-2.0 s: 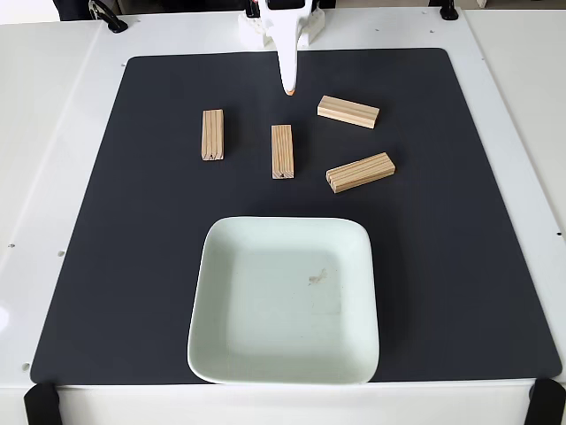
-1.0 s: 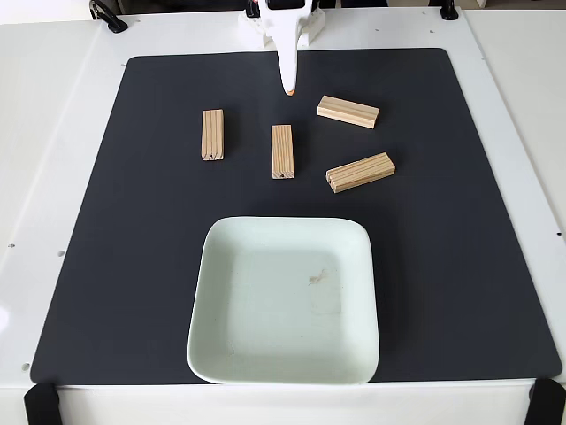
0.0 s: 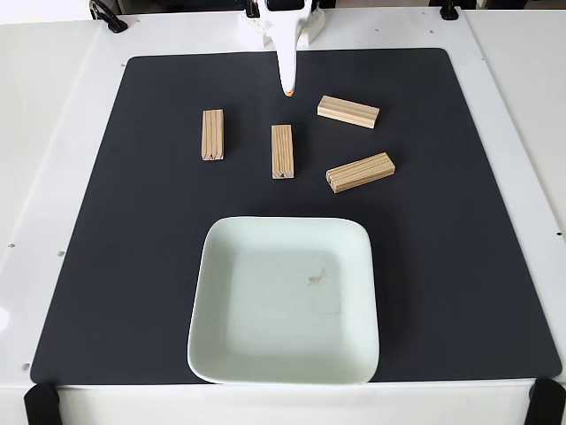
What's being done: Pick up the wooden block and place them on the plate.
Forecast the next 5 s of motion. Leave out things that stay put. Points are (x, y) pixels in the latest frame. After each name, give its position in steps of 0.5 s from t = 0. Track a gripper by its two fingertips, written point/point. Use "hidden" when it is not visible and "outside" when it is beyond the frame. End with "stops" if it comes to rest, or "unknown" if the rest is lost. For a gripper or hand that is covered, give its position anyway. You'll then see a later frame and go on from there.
wooden block: (212, 135) (212, 135) (212, 135) (212, 135) (212, 135) (212, 135) (212, 135) (212, 135) (215, 135) (199, 124) (248, 3)
gripper: (288, 99)/(288, 99) (290, 27)/(290, 27) outside (207, 16)/(207, 16) (188, 64)/(228, 67) (195, 103)/(233, 103) (188, 119)/(224, 120) (190, 136)/(225, 137) (201, 137)/(213, 137) (199, 128)/(212, 130) (240, 19)/(248, 11)

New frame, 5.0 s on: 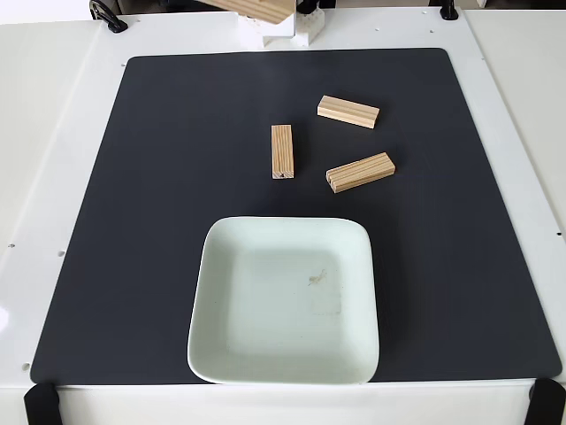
wooden block: (248, 3) (251, 149) (257, 231) (264, 296) (277, 302) (279, 313) stops
gripper: (240, 19)/(248, 11) (261, 157)/(258, 158) (275, 270)/(272, 277) (276, 292)/(273, 298) (287, 300)/(286, 306) (289, 301)/(282, 333) (281, 216)/(281, 217) (325, 79)/(325, 79) (296, 97)/(304, 92) (316, 105)/(347, 78) (328, 104)/(349, 77)

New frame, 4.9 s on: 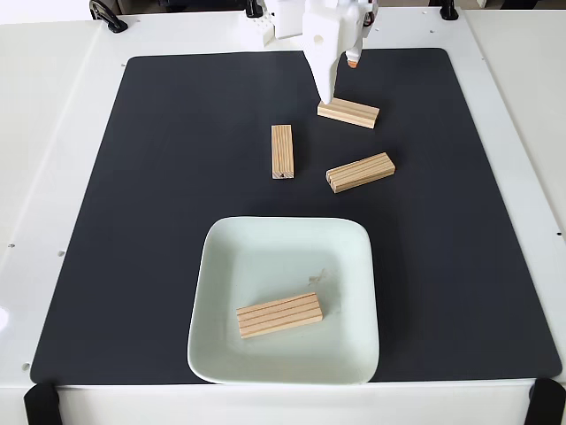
wooden block: (348, 112) (348, 112) (348, 112) (348, 112) hidden hidden (228, 5) (254, 182) (260, 239) (259, 277) (259, 291)
gripper: (326, 102)/(348, 75) (328, 125)/(348, 98) (326, 121)/(346, 93) (326, 122)/(335, 108) (341, 134)/(345, 127) outside outside (283, 215)/(279, 219) (283, 241)/(281, 248) (283, 243)/(276, 263) (291, 236)/(285, 254)

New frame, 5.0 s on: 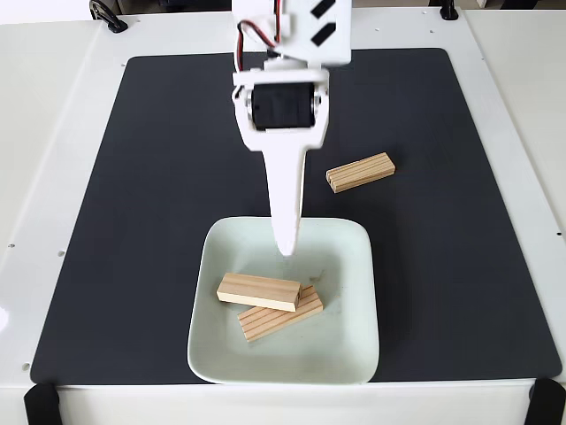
wooden block: (361, 173) (361, 173) (361, 173) (361, 173) (361, 173) (356, 167) (374, 133) (374, 126) (322, 190) (271, 254) (273, 306)
gripper: (291, 236)/(285, 254) (309, 131)/(309, 131) (333, 142)/(339, 151) (343, 162)/(354, 179) (354, 161)/(367, 178) (349, 164)/(355, 173) (373, 152)/(380, 158) (365, 122)/(372, 121) (266, 263)/(263, 266) (275, 256)/(273, 260) (286, 232)/(264, 247)

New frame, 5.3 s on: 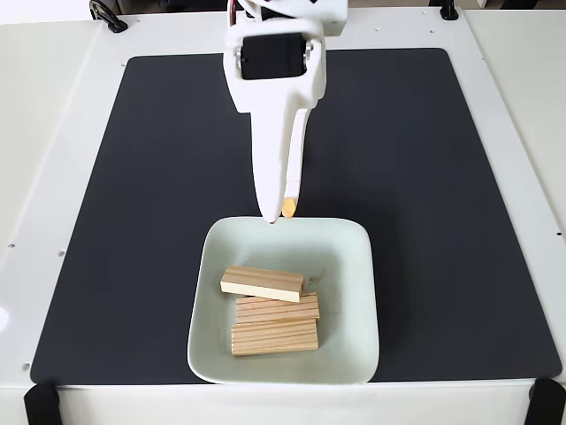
gripper: (287, 216)/(269, 226) (289, 153)/(288, 152) (282, 73)/(282, 73) (270, 82)/(270, 82) (254, 119)/(314, 122) (250, 134)/(319, 138) (253, 146)/(322, 150) (266, 143)/(333, 143) (273, 131)/(339, 128) (269, 142)/(335, 139) (267, 142)/(332, 140)

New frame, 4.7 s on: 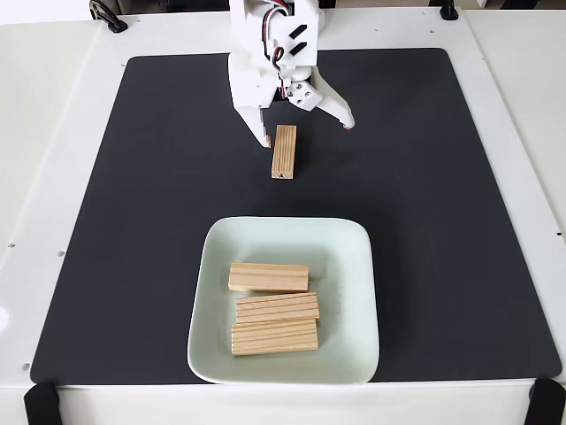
wooden block: (284, 151) (284, 151) (284, 151) (282, 152) (278, 152) (273, 153) (272, 153) (272, 153) (291, 119) (332, 23) hidden
gripper: (269, 142)/(334, 139) (265, 142)/(331, 140) (262, 141)/(327, 141) (258, 144)/(299, 144) (259, 143)/(276, 143) (259, 149)/(275, 149) (258, 153)/(275, 153) (259, 154)/(275, 154) (270, 131)/(289, 130) (313, 20)/(340, 18) outside

